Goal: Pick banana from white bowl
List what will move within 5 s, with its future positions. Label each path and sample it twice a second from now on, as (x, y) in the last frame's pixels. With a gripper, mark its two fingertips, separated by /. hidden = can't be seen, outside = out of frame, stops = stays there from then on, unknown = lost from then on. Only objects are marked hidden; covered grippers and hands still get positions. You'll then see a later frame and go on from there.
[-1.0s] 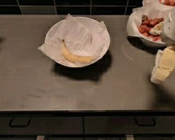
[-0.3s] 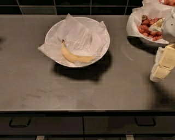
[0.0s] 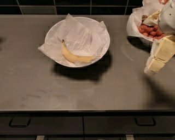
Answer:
robot gripper: (148, 72)/(144, 23) (135, 62)/(132, 14) (126, 56)/(123, 11) (117, 53)/(117, 14) (105, 52)/(106, 17) (96, 51)/(97, 20) (91, 51)/(92, 23) (84, 51)/(86, 28) (81, 49)/(83, 34) (78, 50)/(80, 36) (77, 53)/(80, 38)

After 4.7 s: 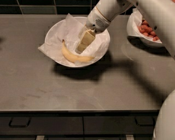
yellow banana: (75, 56) (75, 56) (75, 56) (75, 56) (75, 56) (75, 56) (75, 56) (76, 55) (75, 52) (74, 47) (75, 41)
robot gripper: (78, 52)/(80, 36) (77, 54)/(80, 39) (77, 57)/(80, 42) (77, 61)/(81, 46) (77, 63)/(81, 49) (78, 63)/(81, 51) (79, 63)/(81, 53) (81, 62)/(81, 55) (81, 58)/(81, 51) (81, 54)/(80, 46) (82, 49)/(81, 40)

